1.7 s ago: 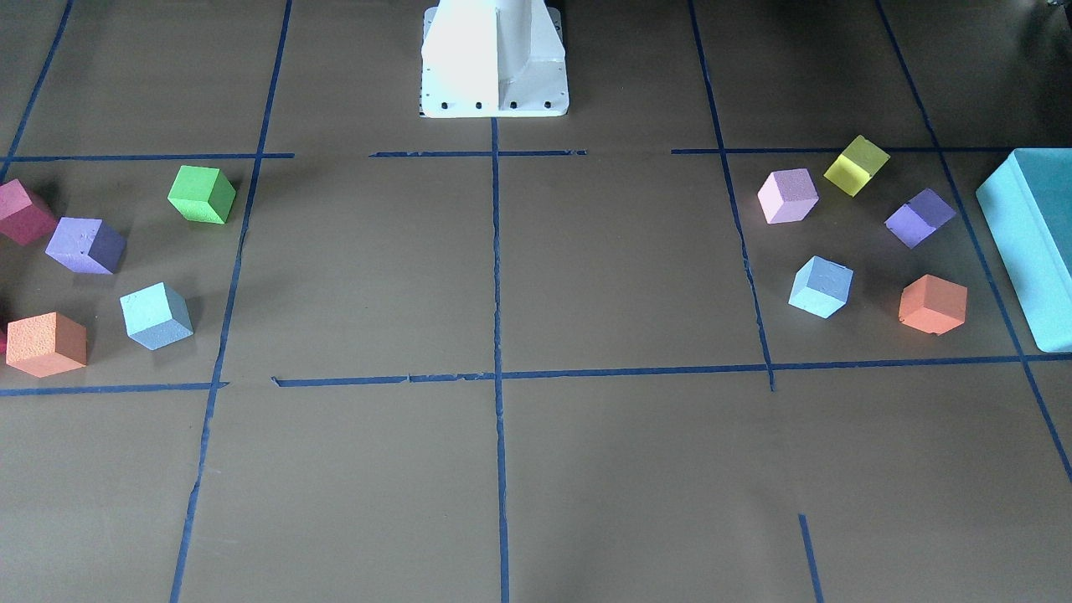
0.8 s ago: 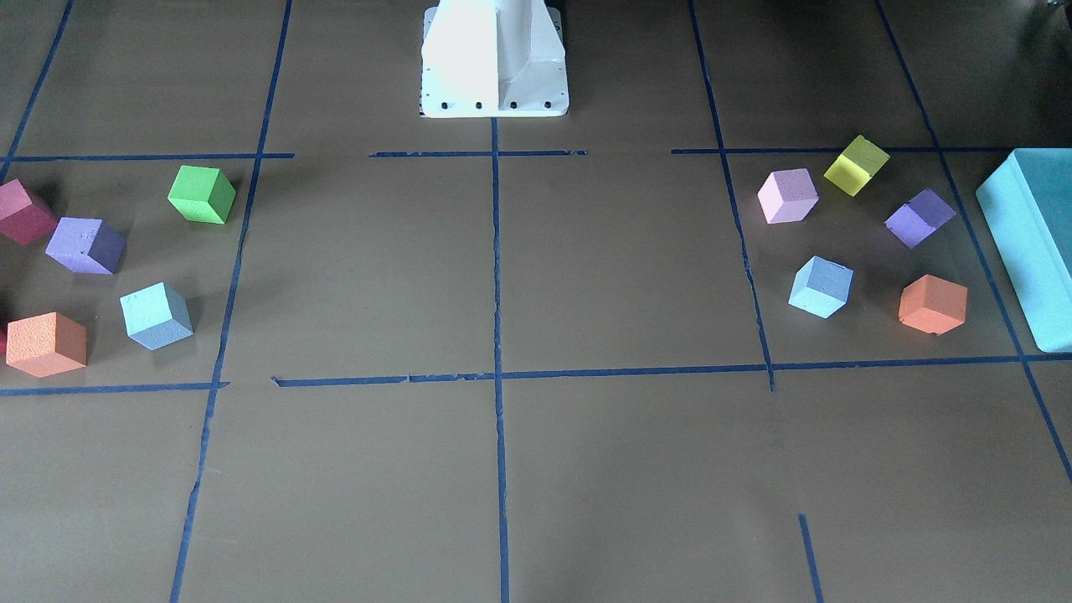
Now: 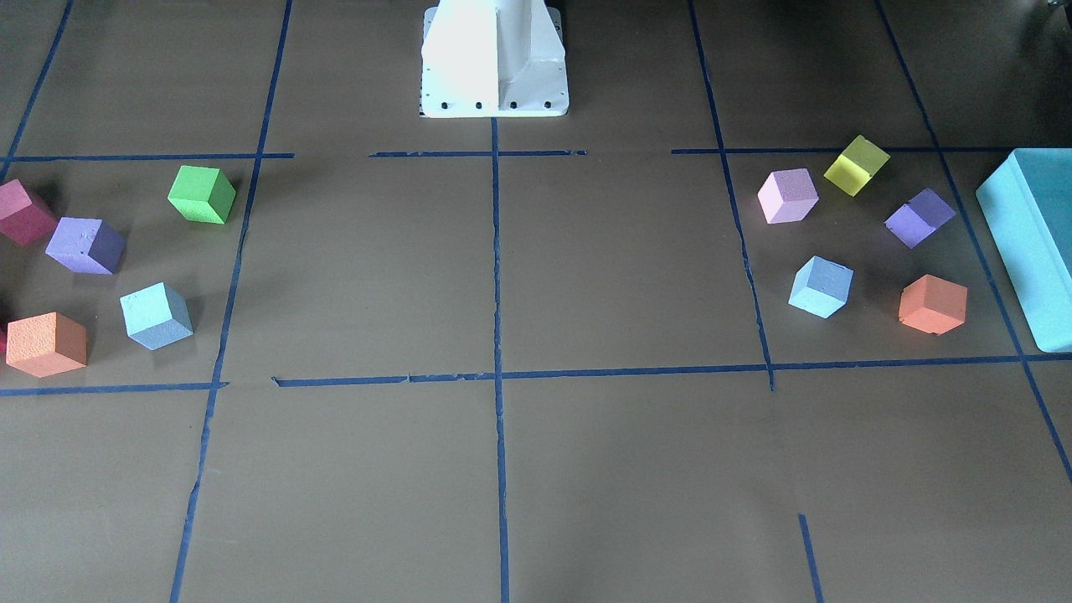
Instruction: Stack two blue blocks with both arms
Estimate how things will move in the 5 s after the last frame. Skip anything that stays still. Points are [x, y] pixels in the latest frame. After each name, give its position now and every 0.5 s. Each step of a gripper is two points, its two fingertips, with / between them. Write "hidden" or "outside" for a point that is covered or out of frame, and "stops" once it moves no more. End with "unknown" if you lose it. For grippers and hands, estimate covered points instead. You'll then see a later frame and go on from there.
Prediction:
light blue block: [156, 317] [156, 317] [156, 317] [156, 317] [156, 317] [156, 317] [156, 317] [156, 317] [156, 315] [156, 312] [267, 306]
robot's right gripper: outside outside outside [3, 266]/outside [121, 284]/[48, 299] [167, 288]/[100, 304] [187, 292]/[123, 308] [196, 303]/[132, 318] [191, 314]/[141, 326] [175, 308]/[139, 318] [277, 303]/[240, 311]

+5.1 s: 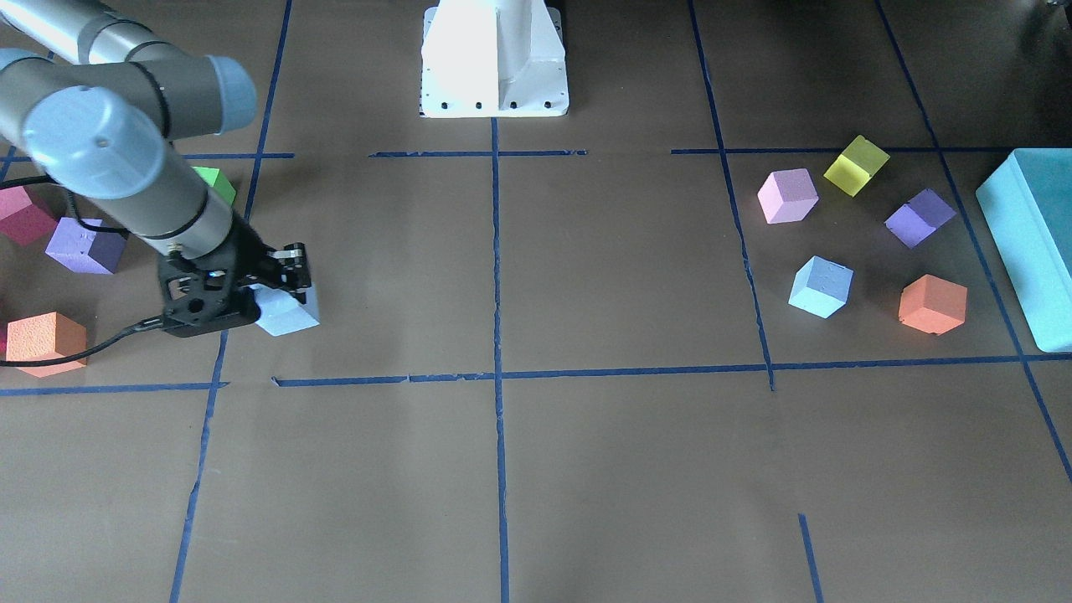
light blue block: [285, 305] [390, 296] [493, 288] [497, 289] stops
robot's left gripper: outside outside outside outside outside outside [1067, 234]/[996, 214] [940, 263]/[877, 241] [877, 293]/[821, 275] [863, 293]/[809, 275] [858, 291]/[804, 273]
robot's right gripper: [302, 301]/[265, 309] [468, 295]/[433, 296] [511, 292]/[477, 292] [523, 292]/[488, 293] [542, 289]/[482, 291] [535, 283]/[467, 285] [436, 257]/[358, 262] [234, 273]/[143, 287] [91, 266]/outside [30, 262]/outside [21, 262]/outside

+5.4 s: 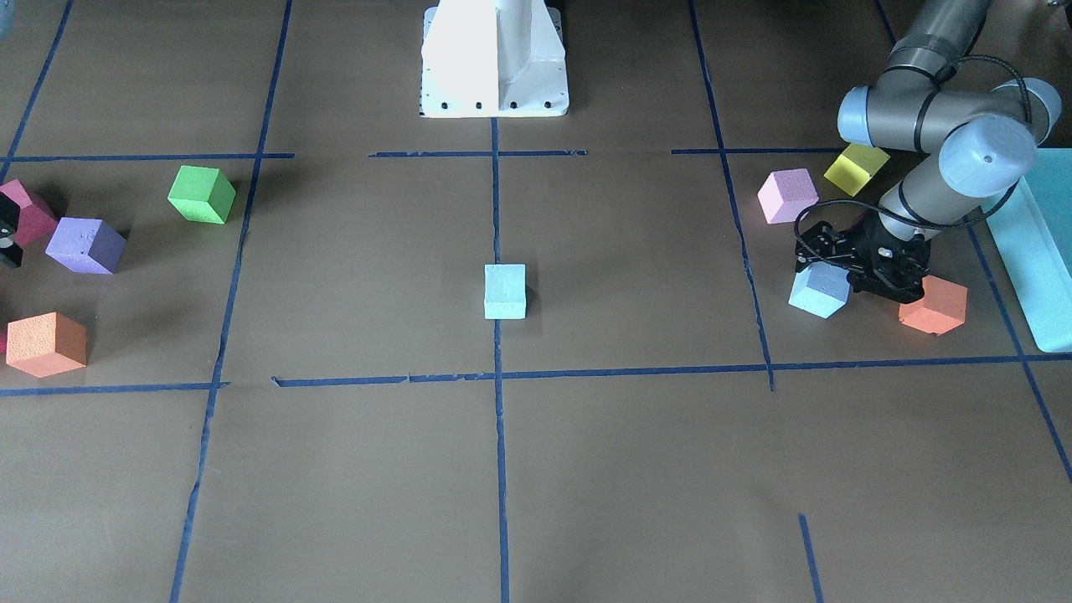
light blue block: [821, 286] [819, 281] [816, 276] [773, 270] [653, 269] [545, 269] [517, 274] [509, 277] stops
robot's left gripper: [849, 289]/[796, 270] [840, 290]/[798, 275] [833, 277]/[801, 265] [799, 264]/[762, 255] [655, 258]/[617, 254] [555, 261]/[515, 260] [526, 266]/[488, 265] [524, 266]/[487, 265] [521, 274]/[485, 274] [529, 274]/[475, 272] [529, 261]/[464, 258]
robot's right gripper: [15, 262]/outside outside outside outside outside outside outside stops

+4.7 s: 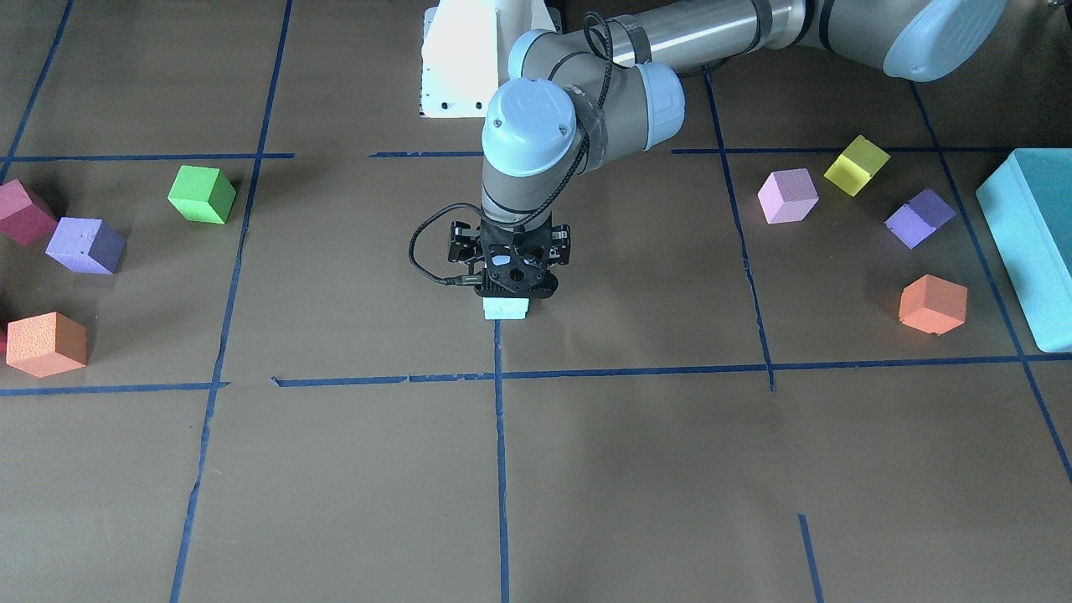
robot's left gripper: [533, 272]/[470, 270] [530, 247]/[463, 243] [617, 205]/[548, 200] [822, 228]/[750, 219] [1054, 211]/[981, 201] outside outside outside outside stops

